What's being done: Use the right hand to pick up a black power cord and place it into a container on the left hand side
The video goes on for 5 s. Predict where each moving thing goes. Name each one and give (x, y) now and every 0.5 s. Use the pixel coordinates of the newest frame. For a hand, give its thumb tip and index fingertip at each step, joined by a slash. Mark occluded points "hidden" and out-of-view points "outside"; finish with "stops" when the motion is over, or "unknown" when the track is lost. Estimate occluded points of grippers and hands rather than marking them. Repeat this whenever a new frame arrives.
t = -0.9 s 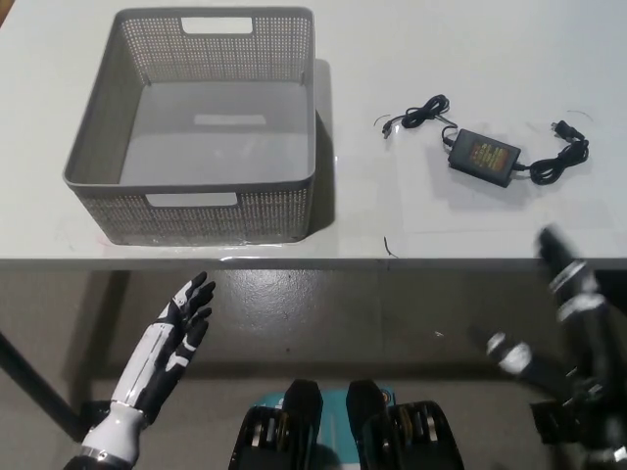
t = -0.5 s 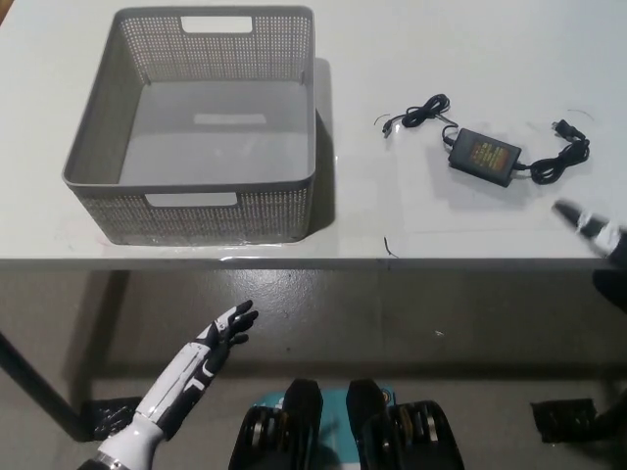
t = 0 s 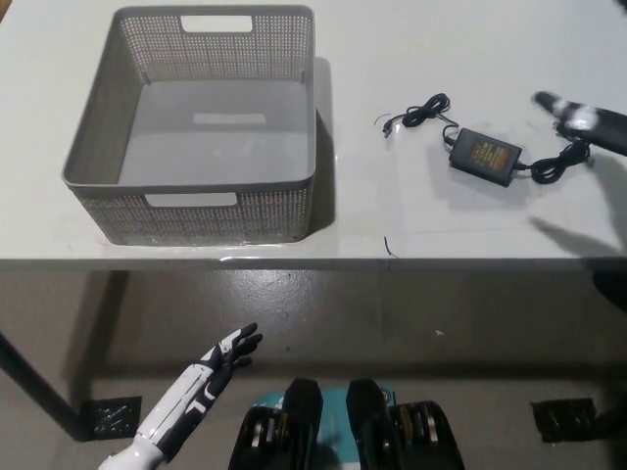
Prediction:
black power cord with adapter: (487, 151) (487, 151) (487, 151) (487, 151) (487, 151) (487, 151) (487, 151) (494, 130) (505, 89) (549, 8) (431, 2)
left hand: (230, 368)/(256, 324) (229, 384)/(256, 337) (229, 389)/(256, 340) (229, 385)/(254, 337) (229, 379)/(253, 331) (229, 371)/(252, 321) (231, 361)/(252, 309) (229, 348)/(253, 298) (230, 344)/(254, 294) (230, 345)/(254, 296) (228, 353)/(251, 306)
right hand: (536, 96)/(615, 0) (476, 99)/(513, 7) (487, 150)/(513, 68) (491, 180)/(516, 104) (468, 185)/(492, 115) (451, 189)/(476, 122) (456, 184)/(475, 127) (469, 151)/(481, 99) (479, 104)/(489, 43) outside outside

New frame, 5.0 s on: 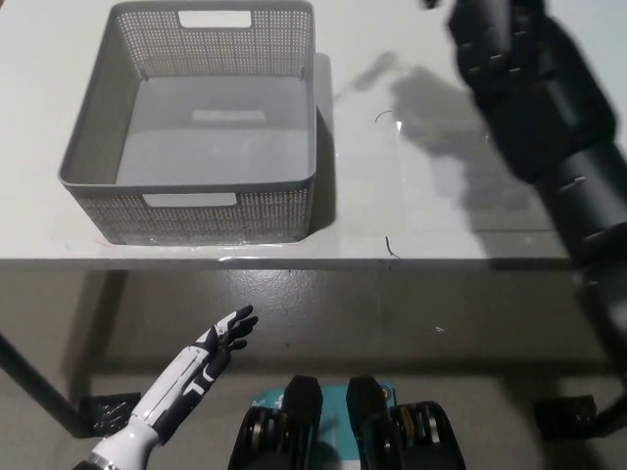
black power cord with adapter: (431, 2) (245, 8) (216, 53) (216, 173) stops
left hand: (228, 353)/(251, 306) (241, 359)/(260, 309) (252, 346)/(273, 296) (267, 342)/(286, 289) (274, 339)/(295, 286) (277, 343)/(297, 289) (272, 341)/(293, 292) (264, 336)/(282, 287) (252, 331)/(267, 282) (234, 350)/(250, 305) (225, 390)/(249, 342)
right hand: outside outside (175, 27)/(197, 0) (190, 78)/(214, 0) (195, 84)/(235, 0) (274, 0)/(328, 0) (410, 141)/(460, 67) (451, 289)/(482, 203) (458, 369)/(475, 292) (451, 391)/(467, 317) (397, 444)/(424, 362)

